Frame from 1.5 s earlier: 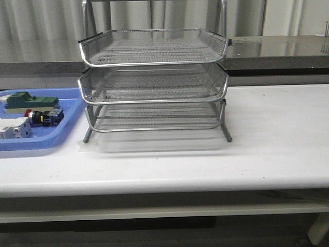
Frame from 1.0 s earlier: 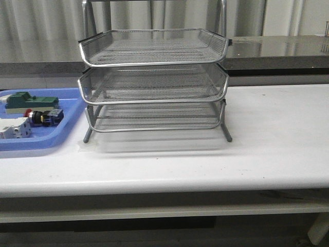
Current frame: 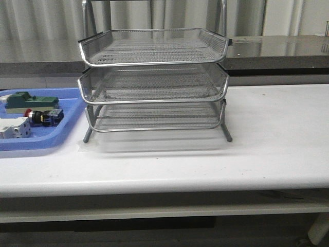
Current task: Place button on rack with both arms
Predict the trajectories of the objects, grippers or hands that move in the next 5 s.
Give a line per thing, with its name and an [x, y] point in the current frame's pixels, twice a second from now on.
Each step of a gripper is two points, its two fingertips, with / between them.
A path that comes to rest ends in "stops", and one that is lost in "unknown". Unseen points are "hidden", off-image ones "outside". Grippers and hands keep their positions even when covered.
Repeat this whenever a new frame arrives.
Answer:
silver mesh rack tray: [154, 84] [154, 84] [154, 84] [154, 84] [154, 84] [154, 84] [154, 84] [153, 84] [151, 92] [151, 102] [151, 104]
robot's right gripper: outside outside outside [310, 48]/outside [251, 69]/[269, 92] [216, 78]/[230, 98] [203, 88]/[213, 101] [205, 93]/[208, 97] [204, 119]/[207, 124] [215, 137]/[218, 143] [212, 134]/[222, 149]

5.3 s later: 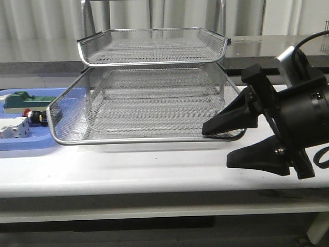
robot's right gripper: [207, 134]/[225, 161] [216, 115]/[236, 144] [310, 92]/outside outside outside outside outside outside stops

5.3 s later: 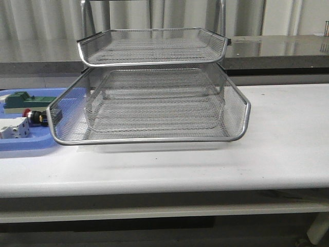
robot's left gripper: outside outside outside outside outside outside [11, 60]/[25, 71] [32, 97]/[44, 106] [39, 102]/[49, 112] [41, 100]/[50, 111] [43, 112]/[52, 123]

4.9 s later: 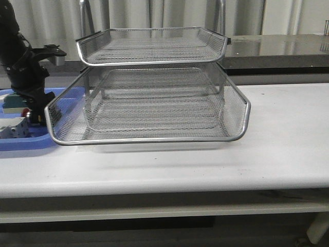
red-capped push button: [44, 117] [44, 117] [38, 119] [32, 70] [53, 48] [92, 43] [132, 38] [148, 84] [149, 102] stops
robot's left gripper: [43, 111]/[52, 121] [45, 116]/[54, 127] [46, 122]/[50, 127] [42, 75]/[47, 80] [27, 16]/[35, 20] [57, 6]/[65, 9] [143, 41]/[150, 46] [159, 88]/[166, 94] [160, 107]/[167, 113] [158, 105]/[170, 116] [157, 78]/[172, 88]

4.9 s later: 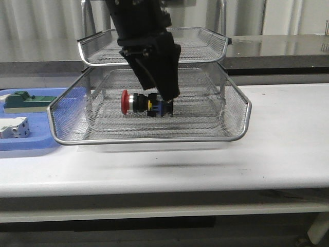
robot's left gripper: [158, 91]/[172, 101] [137, 22]/[155, 29] outside outside outside outside outside outside stops
robot's right gripper: outside outside outside outside outside outside outside outside outside outside [243, 160]/[243, 160]

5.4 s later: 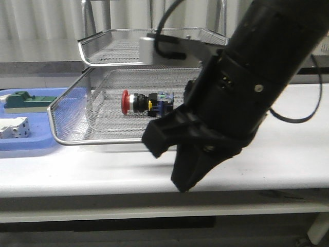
silver mesh rack tray: [151, 104] [152, 102] [153, 98] [154, 88] [154, 84] stops
red-capped push button: [148, 103] [149, 101] [150, 96] [151, 85] [151, 80] stops
robot's right gripper: [178, 188]/[178, 188] [155, 191]/[155, 191] [161, 162]/[161, 162] [170, 127]/[170, 127] [177, 128]/[177, 128] [192, 88]/[192, 88] [302, 37]/[302, 37] outside outside stops

